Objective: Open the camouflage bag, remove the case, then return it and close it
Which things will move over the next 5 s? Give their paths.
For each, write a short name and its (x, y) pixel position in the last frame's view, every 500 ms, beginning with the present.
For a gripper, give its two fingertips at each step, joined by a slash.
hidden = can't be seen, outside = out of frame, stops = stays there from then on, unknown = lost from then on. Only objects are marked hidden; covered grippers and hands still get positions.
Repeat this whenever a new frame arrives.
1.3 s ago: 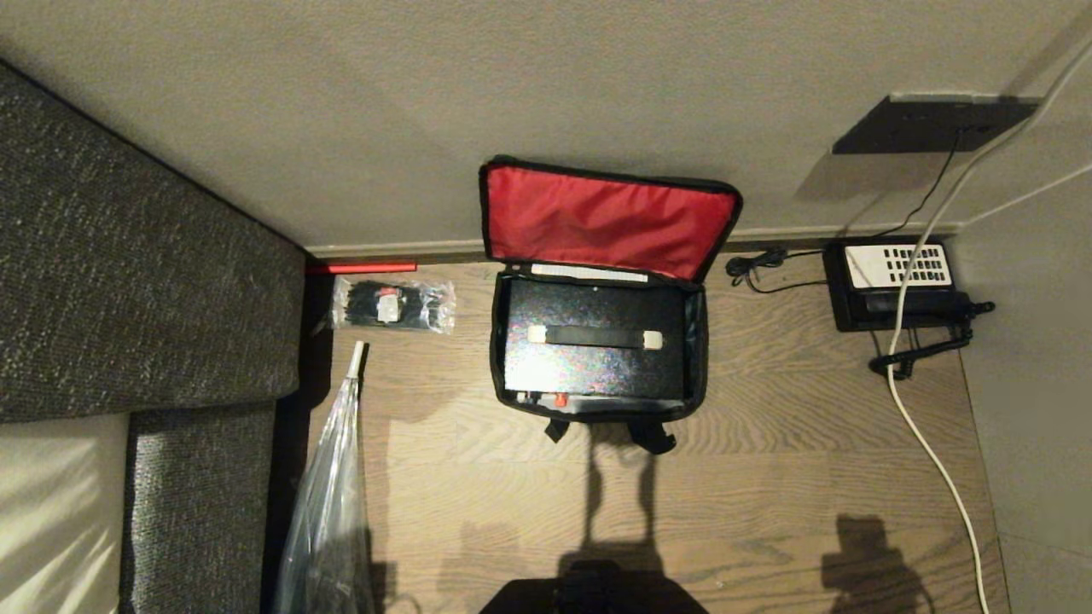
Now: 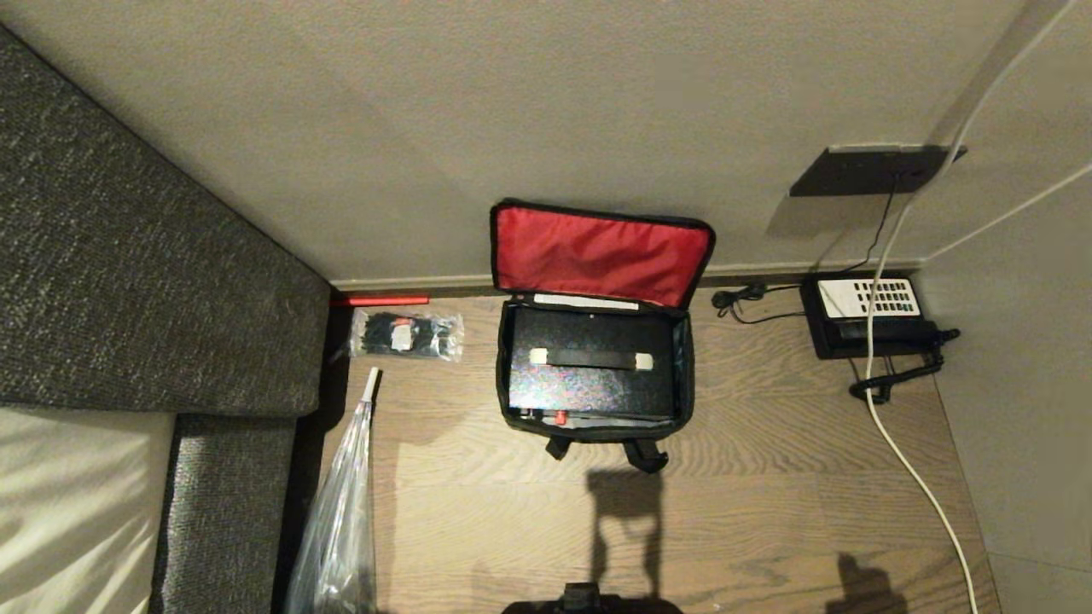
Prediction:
robot's right gripper: outside outside outside outside outside outside (854, 330)/(855, 331) (669, 351)/(670, 351) (627, 372)/(659, 350) (602, 387)/(639, 343) (620, 366)/(638, 310)

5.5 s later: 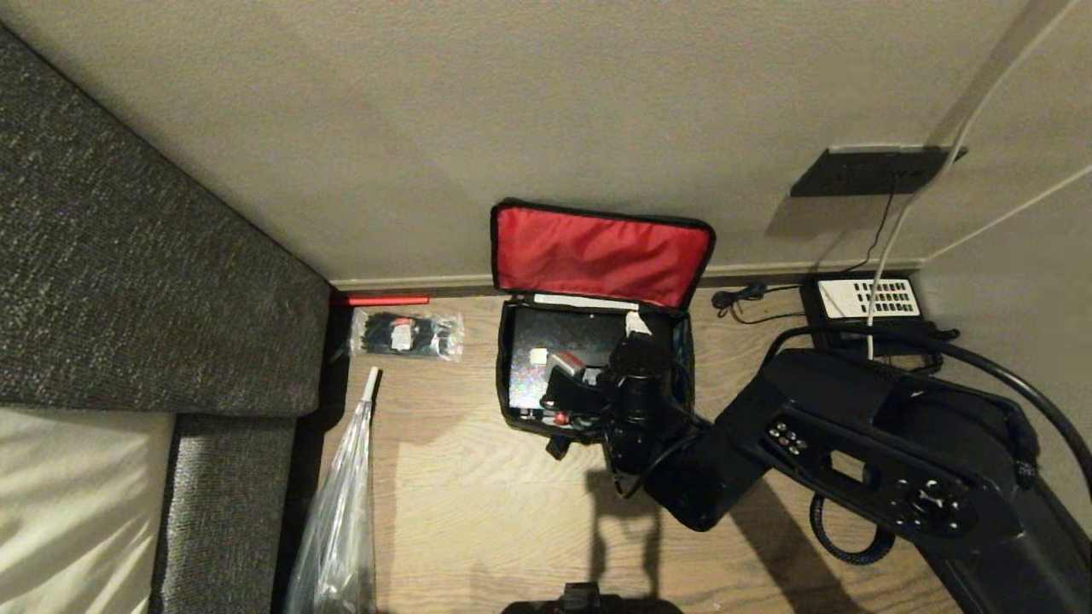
robot's right gripper: (606, 374)/(625, 319) (594, 371)/(613, 319) (594, 384)/(608, 332) (595, 372)/(605, 320) (601, 367)/(609, 316) (604, 357)/(614, 308) (608, 351)/(617, 303) (606, 348)/(614, 301) (599, 340)/(606, 293) (597, 338)/(606, 292) (599, 327)/(602, 311)

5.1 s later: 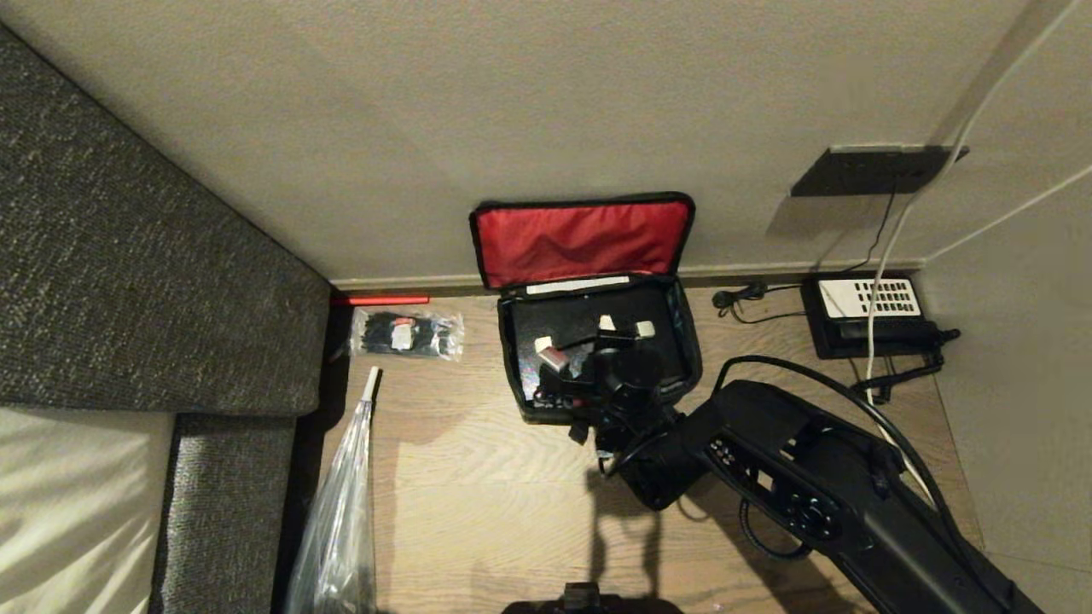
black metal case with handle: (595, 346) (595, 346) (595, 346) (595, 346) (595, 346) (595, 346) (595, 346) (599, 345) (610, 345) (615, 330) (579, 299)
camouflage bag with red-lined lid: (590, 309) (590, 309) (590, 309) (590, 309) (590, 309) (590, 309) (590, 309) (594, 307) (608, 307) (620, 305) (577, 305)
robot's right gripper: (600, 323)/(601, 316) (600, 318)/(601, 315) (601, 318)/(602, 315) (601, 328)/(603, 320) (596, 338)/(603, 306) (595, 328)/(605, 289) (597, 326)/(607, 289) (601, 312)/(602, 308) (605, 311)/(607, 307) (607, 282)/(609, 278) (577, 241)/(579, 236)

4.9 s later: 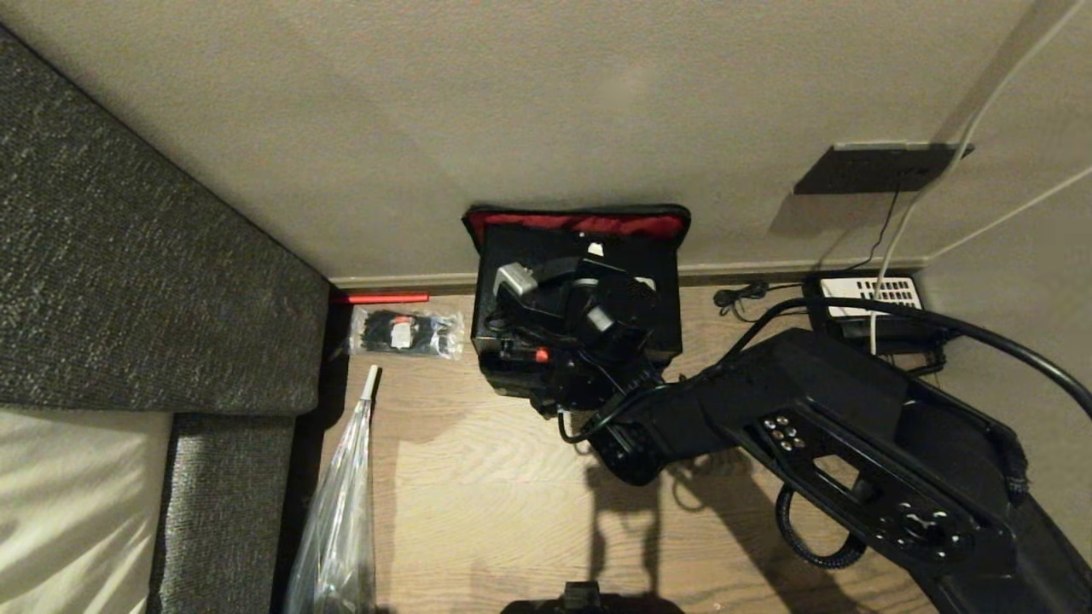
black metal case with handle: (578, 300) (586, 294) (625, 297) (661, 292) (710, 310) (762, 319) (815, 327) (825, 343) (805, 359) (794, 375) (788, 391)
robot's right gripper: (580, 243)/(582, 237) (583, 233)/(585, 227) (625, 232)/(627, 225) (669, 226)/(672, 218) (722, 243)/(725, 235) (777, 246)/(781, 238) (857, 262)/(861, 254) (903, 289)/(908, 282) (865, 321)/(869, 315) (832, 350)/(835, 345) (828, 376)/(844, 348)

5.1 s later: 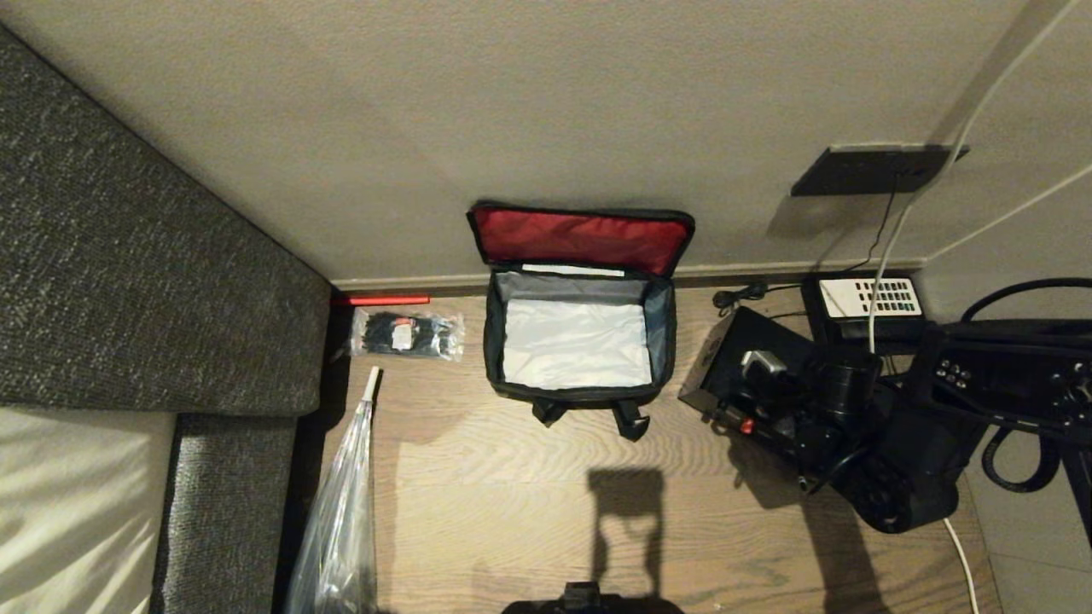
robot's right gripper: (829, 382)/(850, 346) (874, 379)/(882, 364) (1008, 373)/(1010, 371) outside outside outside stops

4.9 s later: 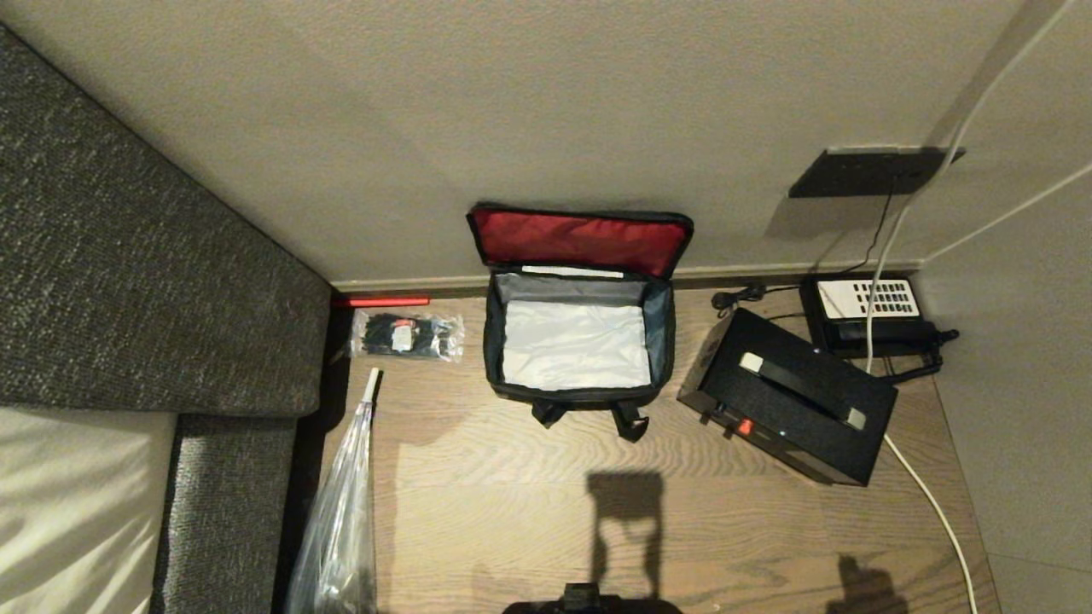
robot's right gripper: outside outside outside outside outside outside outside (887, 433)/(888, 431) outside (943, 357)/(944, 357) (778, 347)/(804, 342)

